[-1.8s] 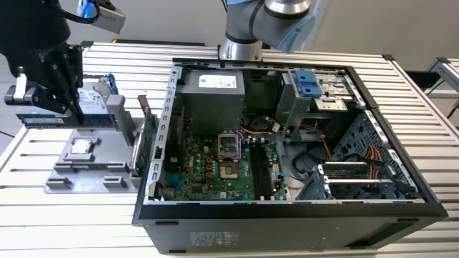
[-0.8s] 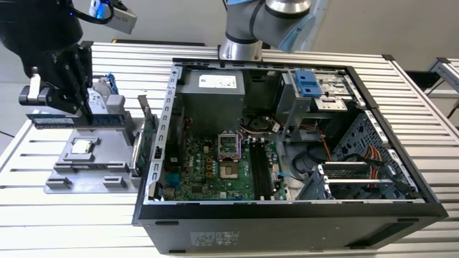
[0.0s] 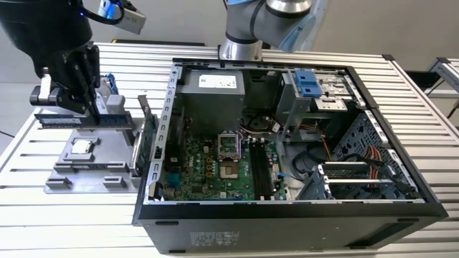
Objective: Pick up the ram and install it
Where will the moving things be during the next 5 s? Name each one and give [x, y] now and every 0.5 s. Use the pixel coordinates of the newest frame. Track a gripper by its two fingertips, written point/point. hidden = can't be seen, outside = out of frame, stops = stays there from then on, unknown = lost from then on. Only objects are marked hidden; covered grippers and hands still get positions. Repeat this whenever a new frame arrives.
blue RAM stick: [85, 121] [89, 121] [93, 121] [98, 121] [102, 121] [106, 122] [110, 122] [114, 122] [118, 122] [122, 122] [125, 122]
gripper: [93, 122]/[93, 122] [98, 122]/[98, 122] [102, 122]/[102, 122] [106, 122]/[106, 122] [110, 122]/[110, 122] [114, 122]/[114, 122] [118, 122]/[118, 122] [122, 122]/[122, 122] [126, 122]/[126, 122] [130, 122]/[130, 122] [134, 122]/[134, 122]

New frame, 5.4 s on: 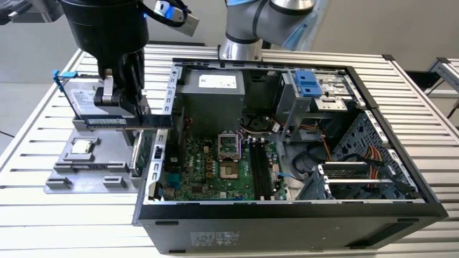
blue RAM stick: [128, 122] [132, 122] [136, 122] [139, 122] [143, 122] [147, 122] [151, 122] [154, 122] [158, 122] [161, 122] [164, 122]
gripper: [137, 122]/[137, 122] [141, 122]/[141, 122] [145, 122]/[145, 122] [148, 122]/[148, 122] [152, 122]/[152, 122] [156, 122]/[156, 122] [159, 122]/[159, 122] [163, 122]/[163, 122] [166, 122]/[166, 122] [169, 122]/[169, 122] [172, 123]/[172, 123]

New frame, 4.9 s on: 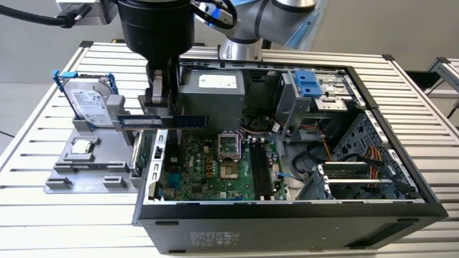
blue RAM stick: [164, 122] [167, 122] [170, 122] [174, 122] [177, 122] [181, 122] [184, 122] [188, 122] [191, 122] [194, 122] [197, 122]
gripper: [172, 123]/[172, 123] [175, 123]/[175, 123] [178, 123]/[178, 123] [182, 123]/[182, 123] [185, 123]/[185, 123] [189, 123]/[189, 123] [192, 123]/[192, 123] [195, 123]/[195, 123] [199, 123]/[199, 123] [202, 123]/[202, 123] [205, 123]/[205, 123]

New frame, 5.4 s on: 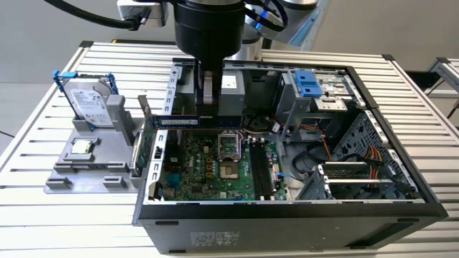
blue RAM stick: [199, 122] [203, 122] [206, 122] [209, 122] [212, 122] [213, 121] [215, 121] [218, 121] [221, 121] [224, 121] [227, 121]
gripper: [207, 123]/[207, 123] [211, 123]/[211, 123] [214, 123]/[214, 123] [217, 123]/[217, 123] [219, 123]/[219, 123] [220, 123]/[220, 123] [222, 123]/[222, 123] [224, 123]/[224, 123] [226, 123]/[226, 123] [229, 123]/[229, 123] [233, 123]/[233, 123]

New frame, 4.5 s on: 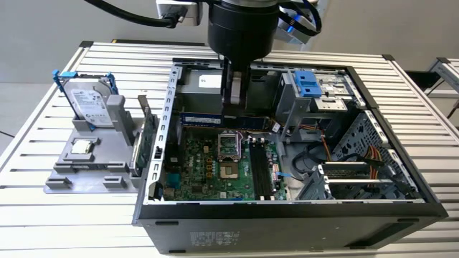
blue RAM stick: [224, 121] [227, 121] [230, 121] [234, 121] [238, 121] [242, 121] [245, 121] [249, 121] [252, 122] [255, 122] [258, 122]
gripper: [229, 123]/[229, 123] [233, 123]/[233, 123] [237, 123]/[237, 123] [240, 123]/[240, 123] [244, 123]/[244, 123] [247, 123]/[247, 123] [251, 123]/[251, 123] [254, 123]/[254, 123] [257, 123]/[257, 123] [260, 123]/[260, 123] [263, 123]/[263, 123]

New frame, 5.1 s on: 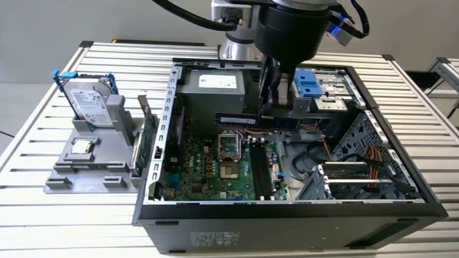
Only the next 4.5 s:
blue RAM stick: [259, 122] [262, 122] [266, 122] [270, 122] [273, 122] [276, 122] [279, 121] [282, 121] [284, 121] [286, 121]
gripper: [263, 123]/[263, 123] [267, 123]/[267, 123] [270, 123]/[270, 123] [274, 123]/[274, 123] [276, 123]/[276, 123] [279, 123]/[279, 123] [282, 123]/[282, 123] [285, 123]/[285, 123] [287, 123]/[287, 123] [289, 123]/[289, 123]

